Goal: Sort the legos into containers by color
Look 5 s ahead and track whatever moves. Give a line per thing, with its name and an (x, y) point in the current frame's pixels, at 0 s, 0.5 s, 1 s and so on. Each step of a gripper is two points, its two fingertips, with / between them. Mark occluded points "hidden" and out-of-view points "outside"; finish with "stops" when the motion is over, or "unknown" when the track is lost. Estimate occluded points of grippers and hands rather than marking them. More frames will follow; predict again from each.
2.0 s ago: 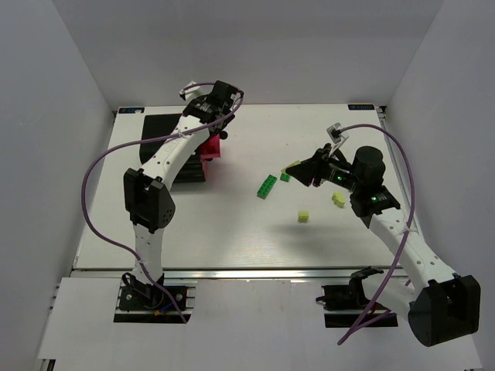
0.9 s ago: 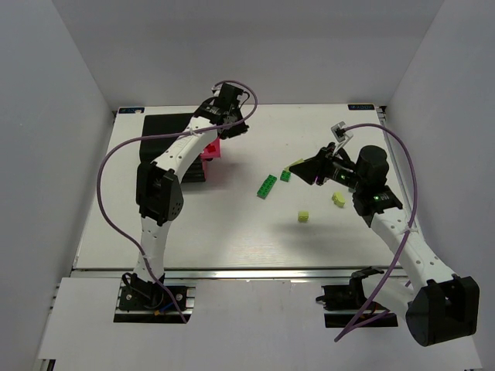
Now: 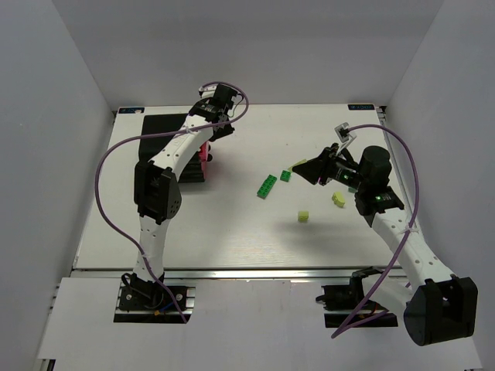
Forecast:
pink drawer with black knob: (195, 138) (194, 139) (194, 139) (194, 139) (196, 139) (201, 139) (207, 139) stops
robot's left gripper: (218, 136)/(223, 134) (219, 132)/(233, 128) (212, 116)/(214, 115) (206, 133)/(217, 133) (208, 136)/(220, 136) (217, 139)/(228, 139) (221, 138)/(233, 138) (214, 120)/(226, 120) (213, 119)/(224, 118) (219, 123)/(230, 121) (218, 124)/(228, 123)

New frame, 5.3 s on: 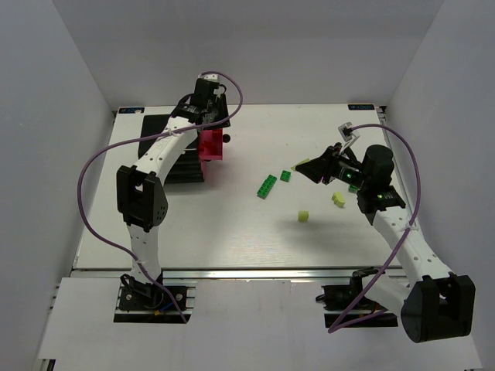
robot's left gripper: (217, 124)/(227, 123) (215, 127)/(226, 125) (212, 130)/(223, 128) (209, 123)/(219, 121) (206, 119)/(216, 117) (209, 120)/(217, 119) (209, 123)/(216, 122) (211, 123)/(215, 122) stops

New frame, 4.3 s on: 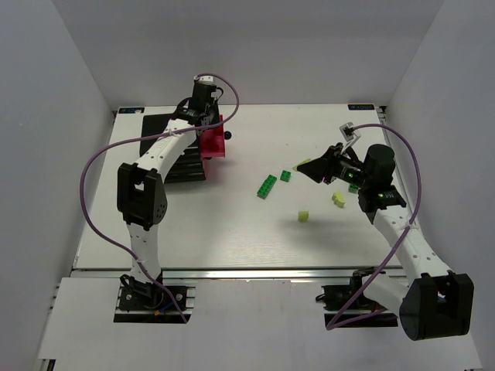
robot's left gripper: (213, 122)/(215, 122) (211, 123)/(212, 123) (208, 124)/(216, 124) (210, 122)/(217, 121) (211, 123)/(218, 122) (214, 122)/(216, 122) (214, 121)/(216, 121) (210, 121)/(211, 121) (206, 127)/(206, 127) (208, 112)/(208, 112) (247, 130)/(251, 131)

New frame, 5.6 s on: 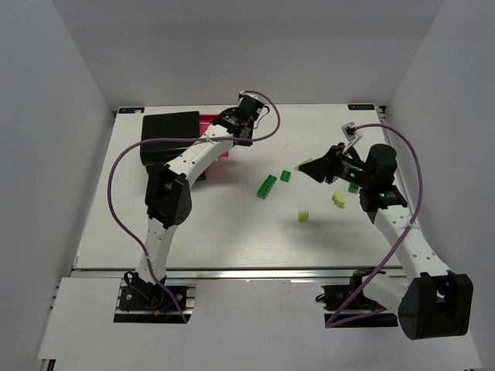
pink drawer with black knob: (214, 136) (200, 134) (190, 135) stops
pink drawer with black knob: hidden hidden hidden (190, 146) (190, 146) (190, 146) (190, 146) (190, 146) (205, 147) (209, 149) (210, 149)
robot's left gripper: (235, 140)/(242, 141) (216, 137)/(229, 140) (202, 145)/(219, 148) (213, 136)/(222, 139) (214, 146)/(220, 149) (209, 143)/(217, 151) (205, 142)/(211, 148) (203, 143)/(207, 147) (219, 146)/(223, 150) (224, 144)/(232, 154) (227, 133)/(238, 143)

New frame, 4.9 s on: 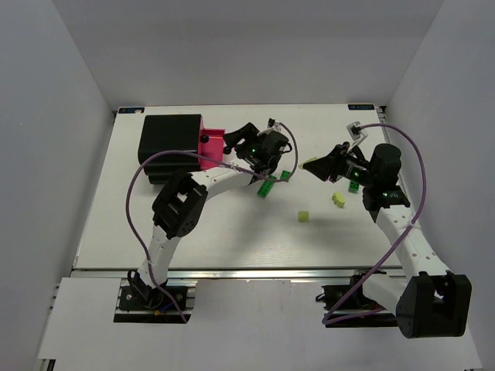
flat lime lego plate: (309, 163) (320, 154) (289, 155) (226, 142) (212, 155) (211, 158) (211, 158) (211, 158) (211, 158) (211, 158) hidden
robot's left gripper: (225, 136)/(235, 145) (234, 137)/(238, 140) (213, 152)/(234, 158) (196, 182)/(217, 187) (196, 195)/(217, 199) (243, 205)/(243, 205) (280, 214)/(298, 216) (297, 214)/(316, 216) (294, 214)/(303, 215) (253, 172)/(262, 172) (216, 148)/(224, 148)
robot's right gripper: (304, 164)/(309, 162) (315, 154)/(321, 152) (289, 155)/(295, 153) (221, 146)/(226, 141) (211, 154)/(220, 145) (267, 129)/(267, 129) (328, 161)/(345, 161) (343, 160)/(355, 161) (347, 160)/(356, 161) (342, 165)/(348, 164) (336, 167)/(341, 167)

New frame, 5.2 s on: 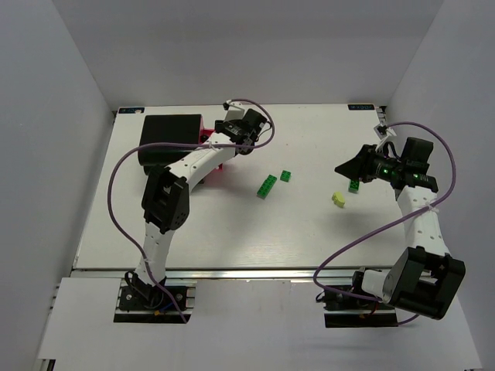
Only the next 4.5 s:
curved lime lego: (338, 199) (338, 199) (338, 199) hidden (321, 182) (232, 125) (208, 139) (213, 136) (218, 146) hidden
robot's left gripper: (213, 145)/(221, 145) (208, 136)/(225, 136) (223, 158)/(238, 160) (202, 190)/(219, 198) (188, 187)/(208, 194) (168, 183)/(190, 187) (162, 182)/(184, 184) (162, 182)/(184, 184) (185, 184)/(189, 185) (241, 165)/(241, 165)
robot's right gripper: (336, 168)/(341, 167) (333, 169)/(340, 168) (335, 185)/(351, 179) (333, 204)/(345, 197) (325, 192)/(328, 189) (236, 133)/(237, 130) (210, 146)/(213, 144) (212, 142)/(218, 138) (219, 142)/(219, 142) (294, 145)/(294, 145)

